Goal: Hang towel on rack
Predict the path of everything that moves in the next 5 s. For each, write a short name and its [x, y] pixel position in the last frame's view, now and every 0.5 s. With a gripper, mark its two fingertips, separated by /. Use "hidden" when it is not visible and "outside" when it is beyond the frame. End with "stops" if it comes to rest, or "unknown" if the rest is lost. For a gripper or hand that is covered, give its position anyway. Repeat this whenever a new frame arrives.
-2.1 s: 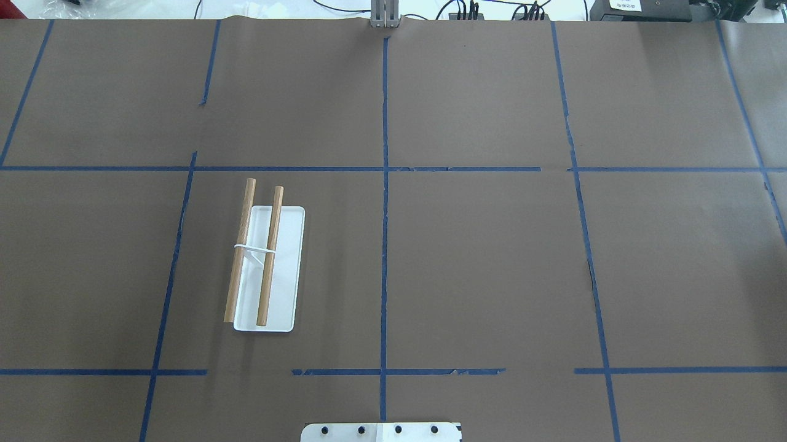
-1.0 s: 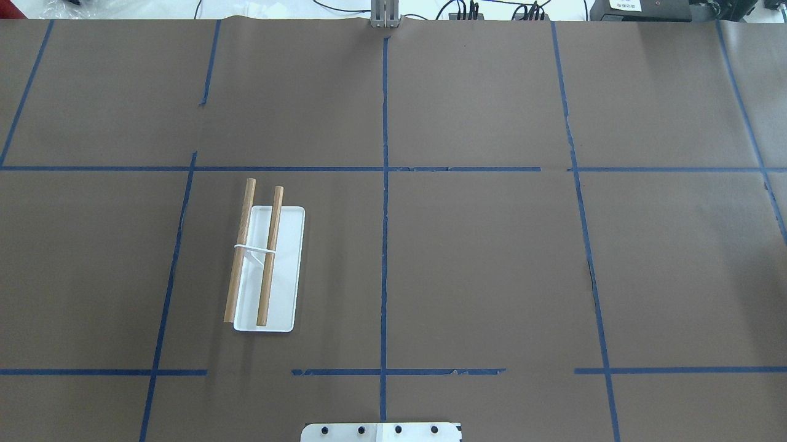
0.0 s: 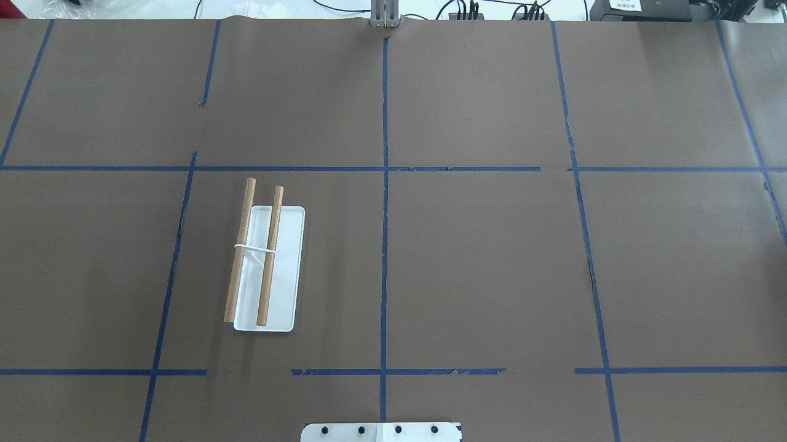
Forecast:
purple towel: hidden hidden hidden hidden hidden [761, 182] [668, 154] [599, 167] [537, 183] [478, 185] [431, 185]
robot's left gripper: outside outside outside outside outside outside outside/[26, 63] [145, 88]/[189, 66] [276, 131]/[317, 90] [345, 152]/[380, 105] [367, 173]/[398, 126]
robot's right gripper: outside outside outside outside outside outside [732, 93]/[732, 92] [635, 106]/[636, 106] [553, 132]/[554, 132] [471, 132]/[471, 131] [446, 123]/[446, 123]

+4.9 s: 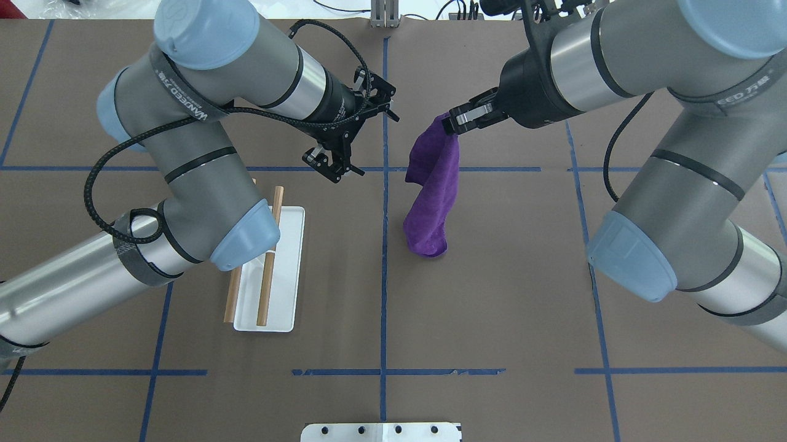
purple towel: [432, 185] [430, 186] [427, 187] [424, 187] [422, 187] [420, 187] [418, 187] [415, 187] [388, 192] [337, 199] [285, 207]
robot's left gripper: [362, 170]/[394, 122] [374, 174]/[403, 126] [379, 172]/[409, 124] [396, 157]/[405, 143] [394, 159]/[404, 143] [395, 164]/[406, 147] [398, 158]/[399, 156] [393, 156]/[394, 155] [357, 164]/[358, 163] [286, 179]/[287, 178] [211, 202]/[212, 202]
robot's right gripper: [449, 125]/[449, 124] [441, 121]/[442, 121] [436, 124]/[436, 124] [435, 124]/[436, 124] [432, 125]/[432, 125] [427, 123]/[427, 122] [427, 122]/[427, 122] [434, 132]/[436, 131] [458, 157]/[493, 145] [517, 163]/[563, 149] [594, 167]/[632, 144]

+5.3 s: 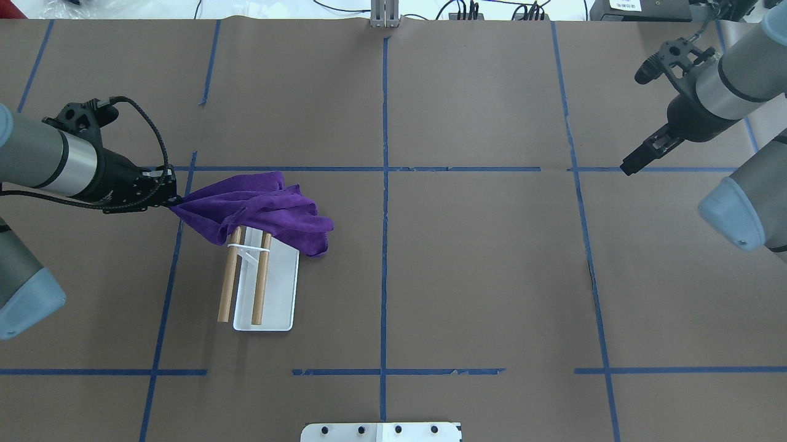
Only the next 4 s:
purple towel: [257, 211] [278, 214] stops
robot's left gripper: [182, 204]/[183, 204] [166, 207]/[184, 200] [115, 202]/[161, 194] outside/[34, 187] outside outside outside outside outside
robot's right gripper: [625, 167]/[660, 142] [640, 171]/[675, 145] [672, 168]/[708, 143] outside outside outside outside stops

